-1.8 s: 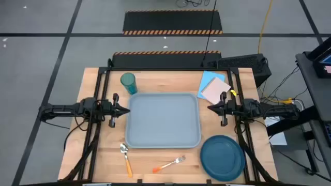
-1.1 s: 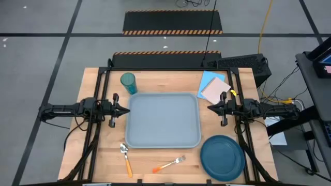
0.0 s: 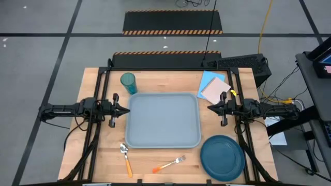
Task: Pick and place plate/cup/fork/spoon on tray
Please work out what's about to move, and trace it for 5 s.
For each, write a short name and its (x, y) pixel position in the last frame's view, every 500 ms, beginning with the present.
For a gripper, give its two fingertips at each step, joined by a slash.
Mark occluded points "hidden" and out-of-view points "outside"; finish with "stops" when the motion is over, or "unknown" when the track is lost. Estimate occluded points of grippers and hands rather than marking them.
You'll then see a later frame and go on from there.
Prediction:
robot's left gripper: (130, 111)/(130, 112) (130, 111)/(130, 112) (130, 111)/(130, 112) (130, 111)/(130, 112) (130, 111)/(130, 112) (130, 111)/(130, 112) (130, 111)/(130, 112) (130, 110)/(130, 111) (124, 101)/(124, 102) (121, 88)/(121, 88) (138, 91)/(138, 92)

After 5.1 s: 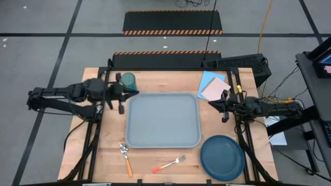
translucent teal cup: (129, 83) (129, 83) (129, 83) (129, 83) (129, 83) (129, 83) hidden hidden hidden hidden (134, 92)
robot's left gripper: (140, 92)/(140, 93) (140, 92)/(140, 92) (136, 90)/(137, 93) (130, 85)/(132, 91) (128, 79)/(130, 88) (129, 81)/(131, 90) (129, 83)/(130, 88) (129, 85)/(129, 85) (130, 86)/(130, 87) (130, 90)/(130, 90) (133, 101)/(133, 101)
robot's right gripper: (209, 102)/(209, 102) (201, 101)/(201, 101) (195, 102)/(195, 102) (194, 102)/(194, 102) (196, 104)/(196, 104) stops

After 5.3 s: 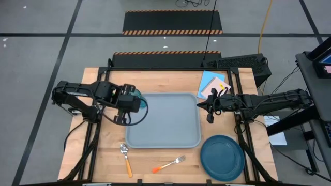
robot's left gripper: (133, 106)/(133, 106) (134, 106)/(134, 106) (132, 102)/(132, 103) (135, 101)/(135, 102) (135, 100)/(135, 103) (135, 95)/(135, 100) (142, 108)/(142, 114) (155, 132)/(155, 139) (161, 138)/(161, 145) stops
robot's right gripper: (197, 104)/(197, 104) (197, 104)/(197, 104) (197, 104)/(197, 104) (197, 104)/(197, 104) (197, 104)/(197, 104) (197, 104)/(197, 104) (196, 111)/(196, 111) (198, 147)/(198, 147) (201, 179)/(201, 179) (209, 184)/(209, 183) (209, 181)/(209, 175)

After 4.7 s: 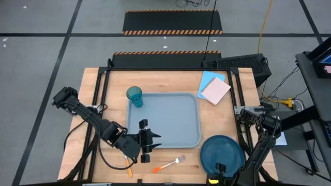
round dark blue plate: (222, 158) (222, 158) (223, 156) (219, 152) (218, 148) (219, 143) (210, 138) (187, 130) (164, 123) (160, 120) (160, 120)
robot's left gripper: (161, 137)/(162, 144) (161, 136)/(161, 143) (161, 136)/(161, 143) (161, 136)/(162, 143) (161, 136)/(161, 143) (160, 138)/(160, 145) (158, 137)/(158, 143) (156, 130)/(156, 137) (151, 116)/(152, 122) (152, 111)/(153, 117) (152, 111)/(153, 117)
robot's right gripper: (208, 185)/(209, 181) (208, 179)/(209, 174) (209, 176)/(210, 171) (212, 173)/(212, 172) (215, 172)/(215, 172) (217, 167)/(217, 167) (209, 156)/(209, 156) (189, 146)/(189, 146) (168, 139)/(168, 139) (167, 136)/(167, 136) (167, 137)/(166, 136)

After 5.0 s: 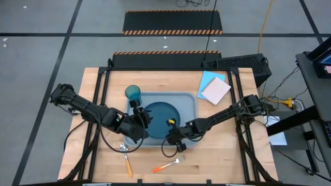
robot's left gripper: (152, 111)/(153, 117) (152, 112)/(153, 117) (154, 127)/(155, 133) (152, 136)/(153, 143) (152, 136)/(153, 143) (155, 136)/(156, 143) (167, 148)/(168, 155) (177, 163)/(177, 171) (177, 174)/(177, 181) (176, 176)/(176, 183) (180, 179)/outside
robot's right gripper: (167, 137)/(166, 136) (167, 139)/(167, 137) (178, 131)/(178, 128) (182, 122)/(182, 122) (177, 122)/(177, 122) (180, 127)/(180, 127) (191, 142)/(191, 142) (196, 157)/(196, 157) (196, 158)/(196, 158) (194, 156)/(194, 156) (194, 157)/(194, 156)

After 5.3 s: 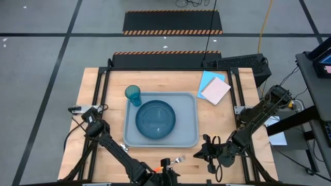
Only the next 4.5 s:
orange-handled fork: (169, 164) (169, 164) (169, 164) (169, 164) (169, 164) (170, 163) (170, 163) (171, 164) (172, 163) (174, 158)
robot's left gripper: (181, 176)/(181, 183) (185, 181)/outside (184, 176)/outside (179, 167)/(181, 179) (172, 160)/(175, 169) (170, 158)/(172, 164) (173, 162)/(173, 163) (175, 164)/(175, 164) (176, 162)/(176, 162) (176, 158)/(176, 158)
robot's right gripper: (194, 157)/(194, 156) (194, 156)/(193, 156) (195, 159)/(194, 159) (196, 156)/(195, 156) (197, 154)/(197, 154) (197, 154)/(197, 154) (197, 154)/(197, 154) (195, 151)/(195, 151) (195, 150)/(195, 149) (201, 148)/(201, 148)

